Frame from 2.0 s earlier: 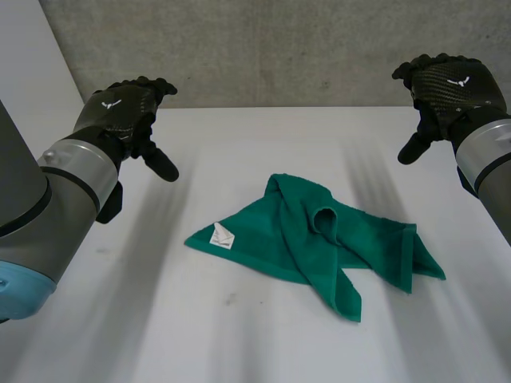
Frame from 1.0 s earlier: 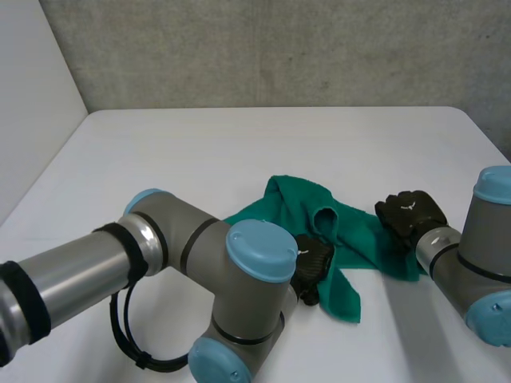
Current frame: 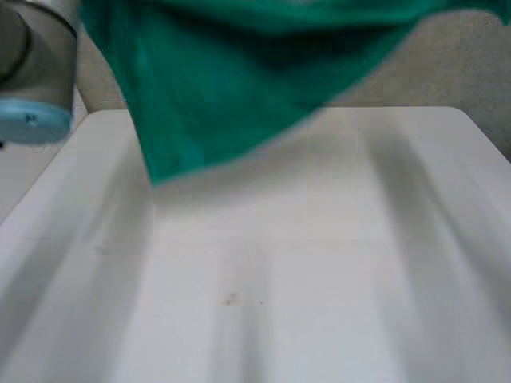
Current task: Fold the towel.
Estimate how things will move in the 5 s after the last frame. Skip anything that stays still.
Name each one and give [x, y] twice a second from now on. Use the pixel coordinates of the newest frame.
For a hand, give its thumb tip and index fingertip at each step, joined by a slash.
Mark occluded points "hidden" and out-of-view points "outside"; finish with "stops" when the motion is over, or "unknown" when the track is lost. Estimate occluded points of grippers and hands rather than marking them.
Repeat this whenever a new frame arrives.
green towel: [248, 56] [256, 111] [263, 166] [267, 196] [255, 126] [242, 56] [253, 113] [269, 202] [252, 173] [271, 204] [284, 144]
left robot hand: outside outside outside [154, 243]/[148, 207] outside outside outside [160, 126]/[175, 80] [165, 72]/[177, 36] [146, 133]/[159, 100] outside
right robot hand: outside outside outside [392, 204]/[385, 184] [417, 122]/[410, 104] [442, 39]/[435, 24] [422, 112]/[410, 79] [391, 224]/[373, 168] [356, 263]/[344, 223] [393, 246]/[377, 223] outside

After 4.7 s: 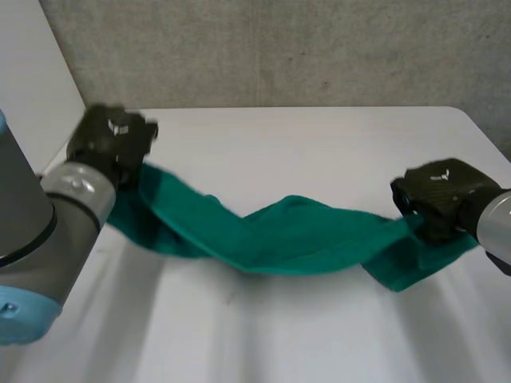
green towel: [287, 231] [282, 86] [282, 75] [287, 152] [291, 230] [302, 224] [304, 223] [304, 223] [304, 223] [314, 223] [338, 231]
left robot hand: [133, 184]/[149, 148] outside outside outside [158, 199]/[168, 180] [185, 184]/[198, 162] [184, 175]/[200, 150] [183, 180]/[199, 155] [180, 187]/[195, 162] [176, 192]/[192, 164] [163, 201]/[185, 160]
right robot hand: [425, 236]/[404, 214] outside outside outside [412, 246]/[390, 219] [417, 228]/[401, 198] [423, 205]/[411, 181] [415, 232]/[396, 188] [429, 254]/[411, 202] [463, 246]/[453, 214] outside

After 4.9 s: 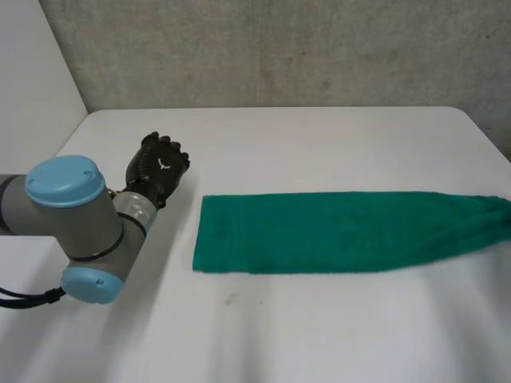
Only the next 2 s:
green towel: [351, 231] [283, 231] [281, 234] [275, 236] [255, 242]
left robot hand: [165, 199]/[187, 163] [155, 205]/[179, 151] [207, 216]/[236, 158] [197, 215]/[220, 151] [176, 200]/[194, 134]
right robot hand: outside [228, 246]/[200, 219] [326, 251]/[297, 194] [340, 214]/[318, 179] [270, 251]/[238, 196]

